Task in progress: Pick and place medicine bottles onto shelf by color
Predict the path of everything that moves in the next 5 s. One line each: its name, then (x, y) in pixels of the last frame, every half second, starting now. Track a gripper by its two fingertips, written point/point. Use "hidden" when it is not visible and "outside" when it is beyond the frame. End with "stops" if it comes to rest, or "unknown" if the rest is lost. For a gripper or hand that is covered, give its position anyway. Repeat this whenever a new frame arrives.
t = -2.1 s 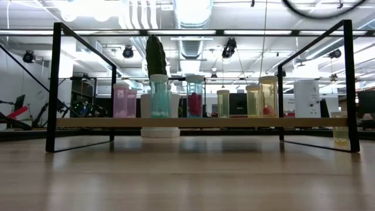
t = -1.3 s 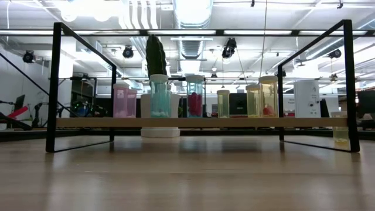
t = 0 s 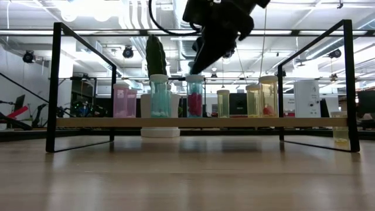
small blue medicine bottle: (193, 75) (195, 83) hidden hidden hidden hidden hidden hidden hidden hidden hidden
robot's right gripper: (195, 71)/(193, 73) (195, 81)/(193, 83) (195, 86)/(193, 88) (196, 88)/(194, 89) (196, 88)/(194, 89) (195, 89)/(193, 90) (196, 89)/(193, 90) (192, 83)/(190, 85) (192, 78)/(191, 80) outside/(201, 12) outside

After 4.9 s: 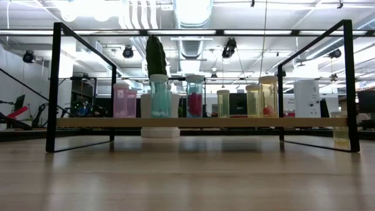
robot's right gripper: outside outside/(331, 4) (369, 11)/outside outside outside outside outside outside outside outside outside

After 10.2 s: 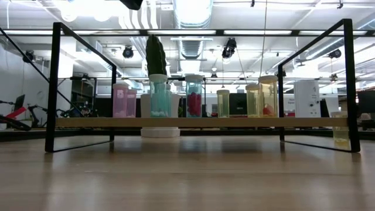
tall yellow medicine bottle: hidden hidden hidden hidden hidden (212, 3) (218, 29) (225, 62) (231, 94) stops
robot's right gripper: outside outside outside outside outside outside (227, 37)/(228, 42) (223, 63)/(224, 67) (229, 75)/(230, 78) (231, 76)/(231, 79) (231, 76)/(231, 80)

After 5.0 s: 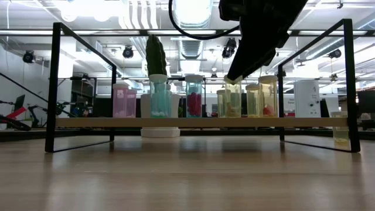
robot's right gripper: (231, 76)/(231, 80) (228, 65)/(229, 71) (249, 6)/(245, 14) outside outside outside outside outside outside outside outside

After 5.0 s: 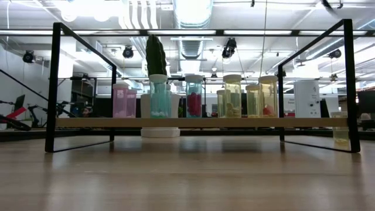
wide orange medicine bottle: hidden hidden (303, 5) (293, 22) (290, 34) (287, 47) (293, 67) (300, 84) (300, 91) (299, 94) (298, 94)
robot's right gripper: outside outside outside (302, 11)/(288, 20) (304, 23)/(288, 31) (293, 30)/(278, 37) (304, 54)/(286, 58) (307, 70)/(288, 73) (312, 80)/(293, 82) (308, 77)/(289, 80) (310, 76)/(286, 79)

